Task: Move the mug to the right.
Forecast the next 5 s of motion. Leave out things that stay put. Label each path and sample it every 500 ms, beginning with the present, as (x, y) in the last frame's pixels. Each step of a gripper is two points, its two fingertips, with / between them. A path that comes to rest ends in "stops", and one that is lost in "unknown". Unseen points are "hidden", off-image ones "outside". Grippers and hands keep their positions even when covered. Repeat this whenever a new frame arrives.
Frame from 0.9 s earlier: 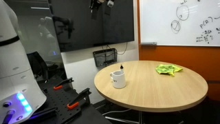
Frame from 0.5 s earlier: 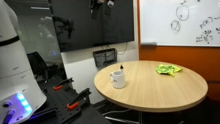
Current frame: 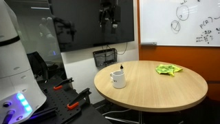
white mug: (119, 80) (119, 80) (119, 80) (119, 80) (119, 80) (119, 79) (120, 78) (129, 76) (141, 76) (144, 81) (144, 82)
marker with black cap: (121, 74) (121, 74) (121, 74) (121, 74) (121, 74) hidden hidden hidden hidden hidden (146, 76)
gripper: (114, 34)/(104, 33) (115, 56)/(109, 52) (120, 67)/(114, 63) (125, 75)/(118, 70) (124, 80)/(119, 75) (122, 79)/(121, 78) (122, 78)/(122, 78) (133, 75)/(132, 74) (144, 74)/(144, 73) (147, 80)/(146, 79) (149, 78)/(146, 76)

